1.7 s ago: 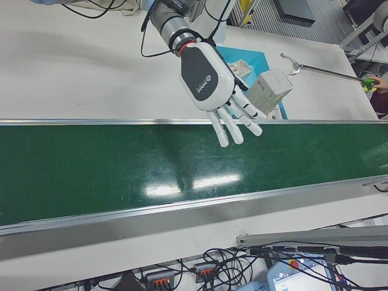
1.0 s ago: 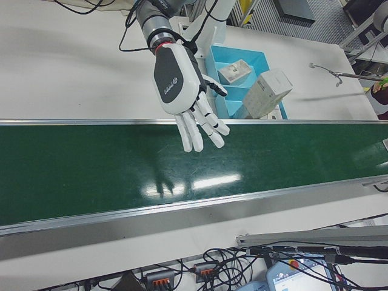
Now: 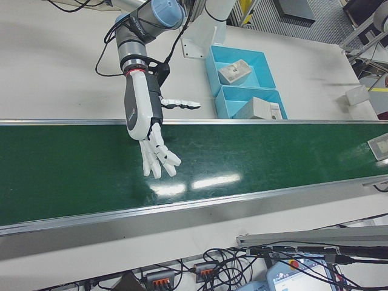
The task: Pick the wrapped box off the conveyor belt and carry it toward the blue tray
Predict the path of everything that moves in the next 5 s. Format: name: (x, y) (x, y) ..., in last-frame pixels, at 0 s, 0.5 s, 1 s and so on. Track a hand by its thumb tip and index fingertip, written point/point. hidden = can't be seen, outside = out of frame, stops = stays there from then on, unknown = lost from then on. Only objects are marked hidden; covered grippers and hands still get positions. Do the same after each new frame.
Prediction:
wrapped white box: (381, 146) (378, 145) (374, 144) (371, 143) (367, 143) (359, 144) (351, 144) (344, 144) (335, 145) (327, 145) (316, 145)
wrapped white box: (252, 113) (252, 113) (252, 113) (251, 110) (249, 108) (350, 108) (368, 102) (372, 95) (374, 96) (376, 101) (376, 101)
reacher tool with green handle: hidden hidden (355, 96) (337, 100) (319, 104) (369, 87) (358, 78) (335, 70) (329, 68) stops
white five-fingered robot hand: (200, 105)/(180, 163) (208, 121)/(203, 168) (215, 135)/(225, 173) (224, 129)/(233, 177) (232, 124)/(241, 182) (232, 125)/(240, 181) (231, 125)/(238, 183) (231, 124)/(237, 185) stops
human hand: outside outside (382, 89)/(379, 98) (370, 94)/(367, 104) (359, 98)/(355, 109) outside outside (361, 89)/(354, 93) outside outside outside

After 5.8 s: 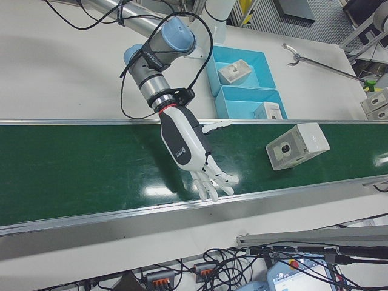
wrapped white box: (297, 146) (285, 147) (273, 147) (260, 148) (246, 148) (244, 143) (243, 137) (243, 131) (258, 108) (276, 83) (279, 78)
white five-fingered robot hand: (232, 122)/(238, 181) (231, 122)/(237, 181) (230, 121)/(235, 182) (230, 121)/(236, 182) (231, 121)/(237, 181) (235, 118)/(239, 174) (241, 113)/(240, 165) (246, 109)/(242, 157) (256, 88)/(260, 133) (267, 65)/(281, 108) (273, 62)/(284, 100)

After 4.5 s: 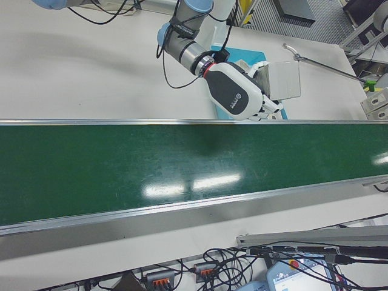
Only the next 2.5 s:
wrapped white box: (277, 81) (280, 78) (279, 78) (258, 100) (249, 110) hidden
white five-fingered robot hand: (268, 63)/(283, 106) (274, 62)/(284, 100) (271, 62)/(284, 100) (269, 63)/(294, 104) (268, 62)/(301, 105) (266, 75)/(297, 110)

